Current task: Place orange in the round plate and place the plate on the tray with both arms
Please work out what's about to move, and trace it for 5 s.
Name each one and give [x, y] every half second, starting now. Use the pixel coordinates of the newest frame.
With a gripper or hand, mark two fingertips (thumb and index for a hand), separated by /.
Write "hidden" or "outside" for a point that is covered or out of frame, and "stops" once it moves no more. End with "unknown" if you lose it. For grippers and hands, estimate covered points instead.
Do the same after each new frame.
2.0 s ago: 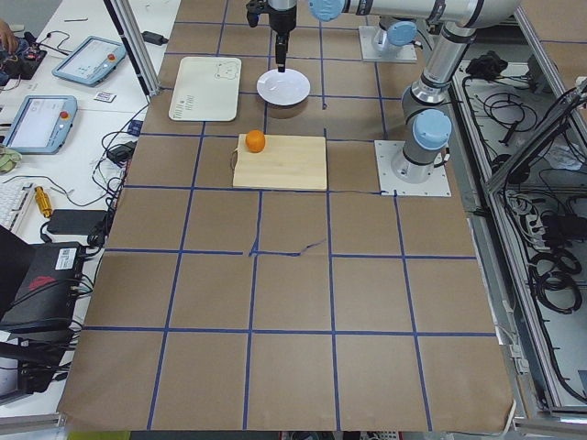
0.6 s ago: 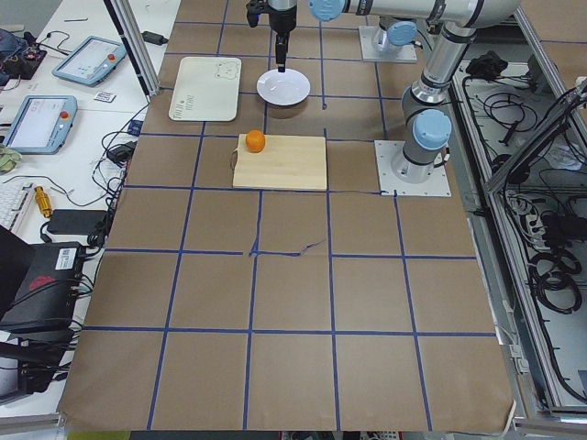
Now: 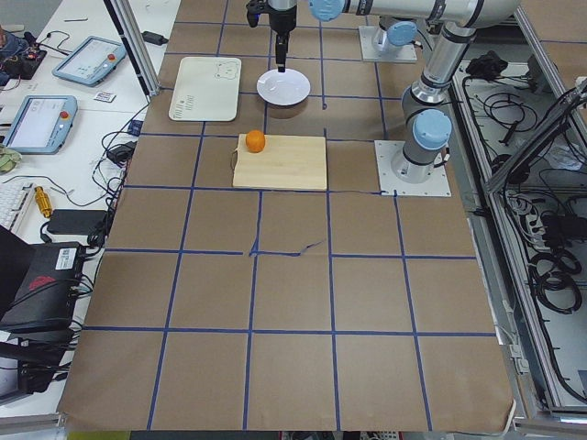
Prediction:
orange: [255, 141] [255, 141] [255, 141] [255, 141] [256, 141] [257, 139] [264, 113] [271, 87] [275, 83] [279, 85] [281, 86]
human hand: [5, 42]/[1, 48] [10, 42]/[5, 49] [16, 43]/[12, 50] [19, 43]/[16, 50] stops
robot's left gripper: [283, 74]/[285, 56] [283, 74]/[285, 56] [280, 85]/[281, 67] [259, 117]/[261, 100] [247, 141]/[250, 125] [257, 151]/[260, 135] [256, 142]/[259, 130] [270, 102]/[270, 91] [286, 87]/[283, 76] [281, 91]/[277, 75] [260, 66]/[254, 49]
robot's right gripper: outside outside outside outside outside outside outside outside outside [268, 1]/outside [269, 24]/[271, 15]

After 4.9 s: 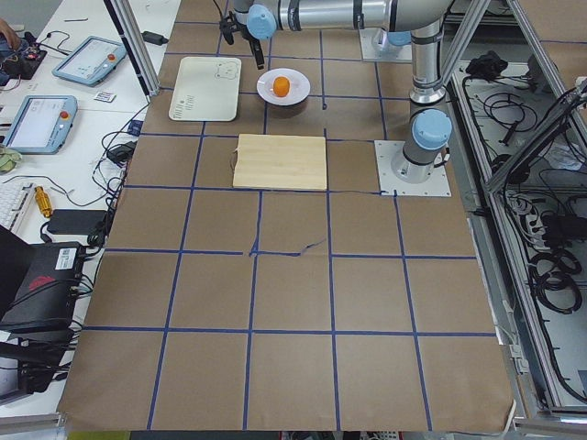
orange: [282, 86] [280, 86] [280, 86] [280, 86] [280, 86] [280, 86] [275, 84] [255, 72] [231, 64] [196, 68] [198, 77]
white round plate: [283, 87] [283, 87] [283, 87] [283, 87] [283, 87] [283, 86] [278, 83] [259, 71] [237, 61] [203, 65] [202, 72]
robot's left gripper: [263, 73]/[257, 56] [255, 44]/[251, 25] [269, 47]/[267, 28] [276, 56]/[276, 38] [268, 63]/[271, 44] [269, 64]/[268, 45] [274, 62]/[270, 43] [276, 63]/[273, 44] stops
robot's right gripper: [268, 18]/[270, 8] [275, 55]/[279, 49] [280, 75]/[285, 71] [283, 80]/[288, 76] [285, 84]/[288, 81] [287, 84]/[288, 82] [283, 79]/[284, 78] [272, 67]/[272, 67] [244, 55]/[244, 54] [211, 61]/[212, 61] [209, 68]/[210, 68]

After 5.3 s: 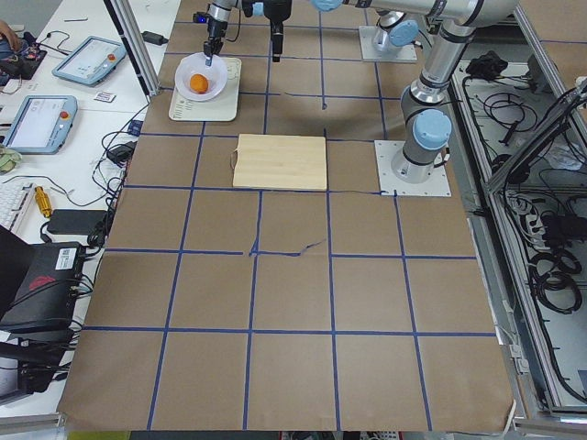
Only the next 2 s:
robot's right gripper: [208, 68]/[211, 67] [207, 46]/[213, 38] outside outside outside

